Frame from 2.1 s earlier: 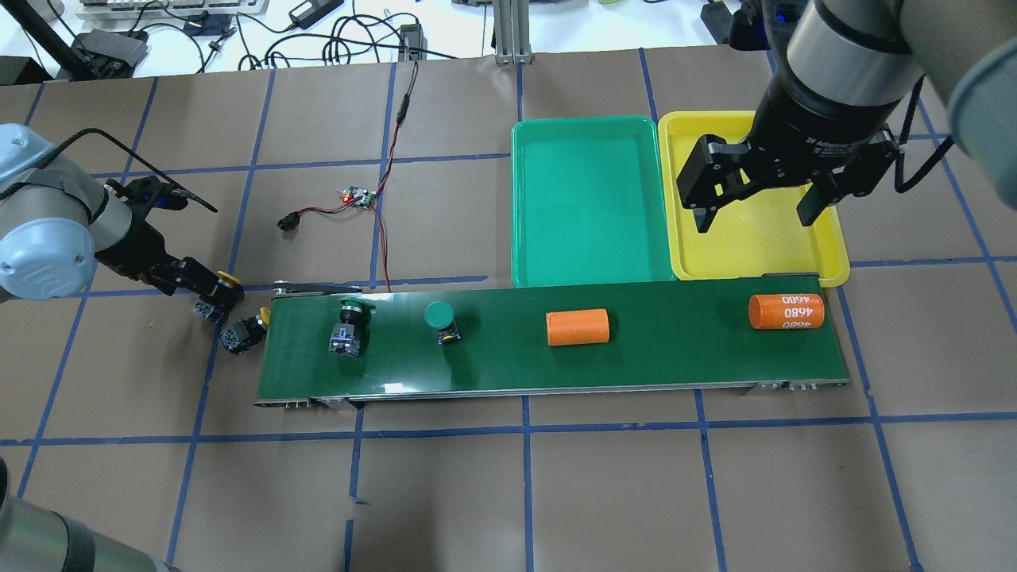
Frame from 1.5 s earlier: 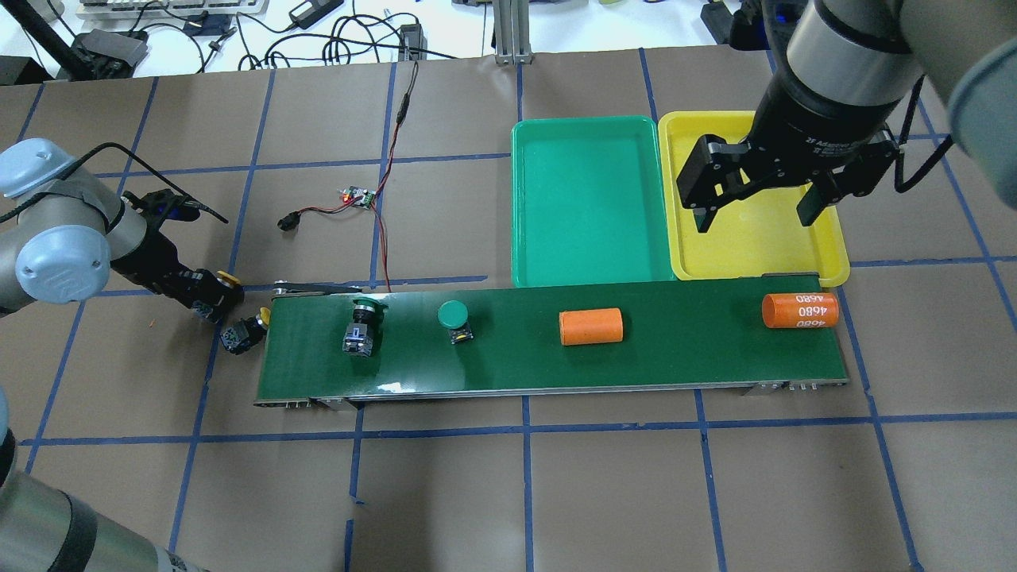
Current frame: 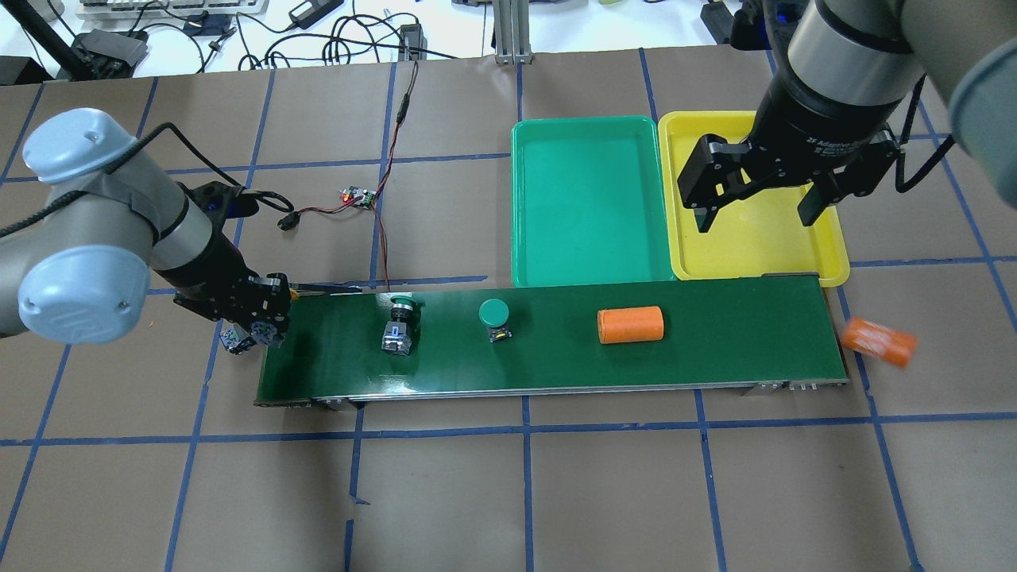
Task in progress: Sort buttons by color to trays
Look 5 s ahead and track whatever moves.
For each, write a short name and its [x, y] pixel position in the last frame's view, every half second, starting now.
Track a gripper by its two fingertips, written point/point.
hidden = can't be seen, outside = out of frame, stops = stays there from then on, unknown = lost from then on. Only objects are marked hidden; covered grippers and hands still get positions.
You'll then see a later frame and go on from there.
orange cylinder marked 4680: [879, 342] [888, 348] [898, 354] stops
plain orange cylinder: [631, 324] [644, 324] [656, 324] [669, 324] [682, 324] [695, 323] [708, 322] [721, 321] [734, 321] [745, 319] hidden
green push button: [496, 319] [509, 319] [523, 318] [535, 318] [548, 317] [560, 317] [573, 316] [586, 316] [599, 315] [612, 315] [625, 315]
green push button: [399, 327] [411, 327] [423, 326] [437, 326] [449, 325] [461, 325] [473, 324] [486, 323] [499, 323] [512, 322] [523, 322]
yellow push button: [272, 315] [299, 327] [327, 339] [346, 345] [359, 345] [371, 345] [384, 345] [397, 343] [410, 343] [421, 341] [434, 341]
yellow push button: [245, 332] [245, 332] [245, 332] [245, 332] [245, 332] [245, 332] [245, 330] [241, 318] [216, 286] [243, 296] [272, 323]
robot's left gripper: [257, 328]/[283, 326] [258, 344]/[304, 341] [189, 284]/[247, 286] [165, 295]/[208, 312] [194, 313]/[228, 340] [209, 324]/[238, 354] [228, 326]/[253, 355] [227, 319]/[238, 333] [189, 287]/[207, 296] [234, 312]/[260, 311] [259, 344]/[287, 340]
robot's right gripper: [704, 223]/[798, 218] [704, 223]/[799, 218] [703, 223]/[798, 218] [699, 227]/[793, 220] [691, 261]/[782, 254] [672, 301]/[750, 295] [660, 317]/[728, 313] [656, 308]/[724, 305] [627, 301]/[695, 298] [609, 310]/[676, 306] [608, 314]/[675, 310]

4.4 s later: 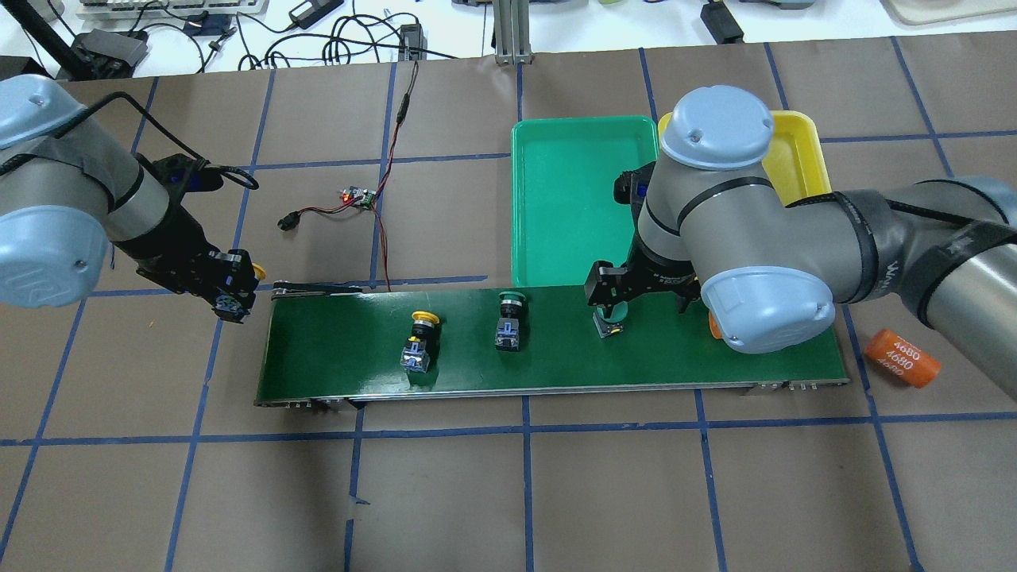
plain orange cylinder: [745, 319] hidden hidden hidden hidden [808, 316] [820, 315] [833, 315] hidden hidden hidden
green push button: [610, 315] [623, 315] [635, 311] [630, 255] [625, 199] [617, 165] [601, 182] [590, 191] stops
green push button: [510, 323] [522, 322] [533, 321] [545, 320] [557, 320] [569, 319] [581, 318] [592, 318] [605, 318] [617, 317] [629, 317]
yellow push button: [420, 342] [432, 341] [444, 340] [456, 340] [467, 340] [479, 340] [491, 339] [503, 338] [515, 338] [527, 337] [539, 337]
yellow push button: [238, 292] [267, 319] [295, 343] [306, 343] [318, 342] [329, 341] [341, 341] [352, 340] [365, 340] [377, 340] [388, 339]
robot's left gripper: [223, 304]/[249, 303] [259, 344]/[287, 339] [224, 313]/[284, 303] [137, 225]/[214, 215] [167, 218]/[250, 214] [207, 249]/[285, 250] stops
robot's right gripper: [610, 309]/[677, 305] [608, 313]/[675, 309] [609, 315]/[672, 311] [628, 306]/[657, 304] [615, 214]/[645, 213] [607, 152]/[640, 150] [598, 149]/[651, 146] [602, 216]/[652, 213] [607, 296]/[657, 297] [604, 296]/[655, 298] [606, 305]/[656, 307]

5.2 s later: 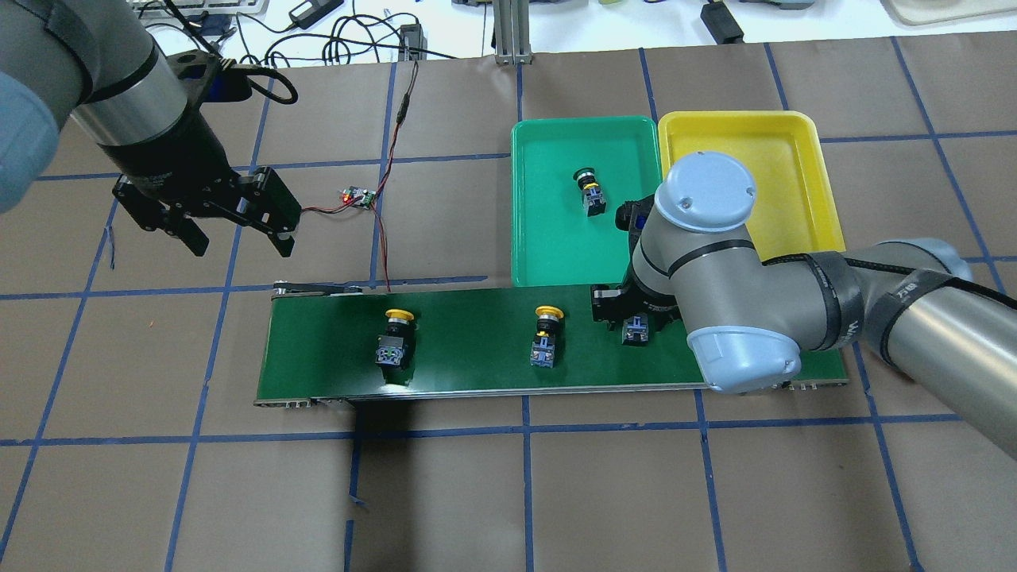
green push button: [636, 316] [636, 270] [634, 252] stops
yellow push button: [545, 337] [559, 336] [572, 335] [585, 335] [598, 335] [610, 334] [622, 334] [635, 333] [649, 332] [669, 305] [717, 239]
yellow push button: [394, 338] [408, 338] [421, 338] [433, 337] [445, 337] [458, 336] [470, 335] [483, 335] [496, 334] [509, 334] [521, 333]
robot's right gripper: [611, 320]/[658, 321] [624, 295]/[647, 295] [624, 195]/[651, 196] [619, 166]/[658, 167] [635, 204]/[679, 204] [669, 289]/[715, 290] [654, 305]/[703, 309] [626, 321]/[674, 326] [628, 331]/[674, 336] [651, 321]/[674, 323] [705, 231]/[728, 232]

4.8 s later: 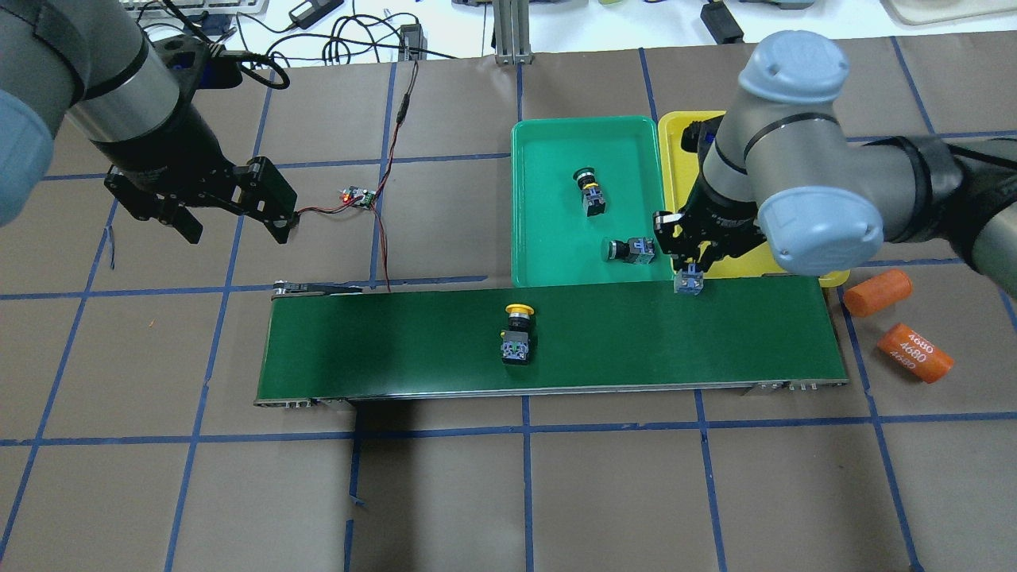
yellow push button: [690, 264] [773, 187] [794, 185] [785, 214] [785, 214] hidden hidden hidden [785, 214] stops
yellow push button: [516, 334] [531, 332] [543, 332] [556, 332] [569, 331] [582, 331] [594, 330] [607, 329] [620, 329] [631, 329] [643, 329]
robot's right gripper: [679, 264]/[702, 265] [768, 185]/[789, 185] [792, 176]/[817, 174] [779, 184]/[818, 182] [712, 219]/[756, 219] [685, 300]/[730, 300] [680, 316]/[728, 316] [668, 310]/[735, 310] [632, 323]/[697, 320] [621, 326]/[685, 323] [620, 326]/[683, 324]

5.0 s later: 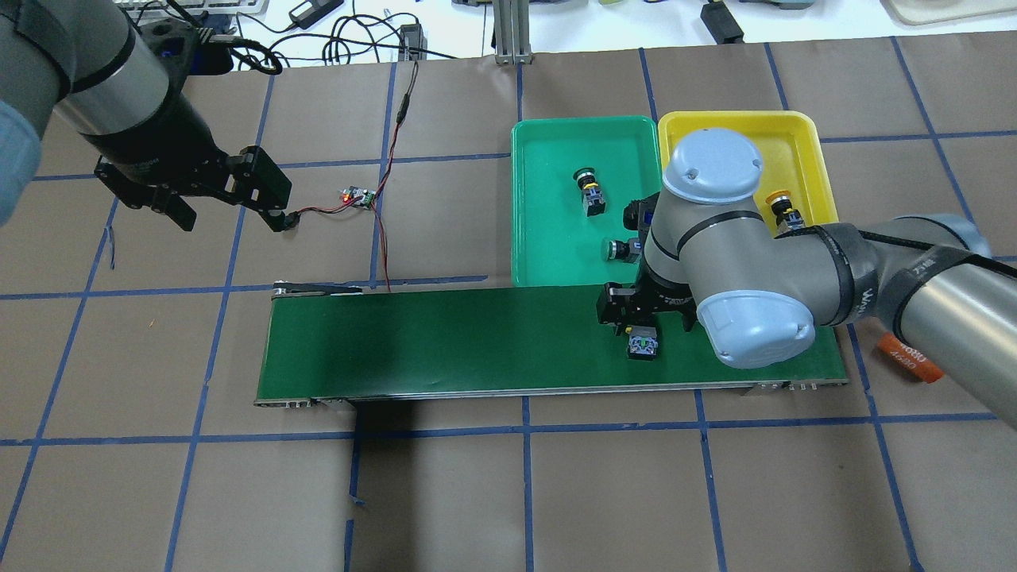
yellow push button: [642, 329] [655, 327] [694, 259] [763, 181] [769, 169] [734, 211] stops
robot's right gripper: [620, 326]/[684, 323] [636, 326]/[670, 324] [668, 260]/[696, 259] [751, 179]/[777, 177] [760, 166]/[786, 163] [750, 162]/[798, 158] [719, 148]/[788, 138] [671, 163]/[751, 146] [660, 165]/[742, 149] [665, 159]/[752, 154] [667, 158]/[754, 153]

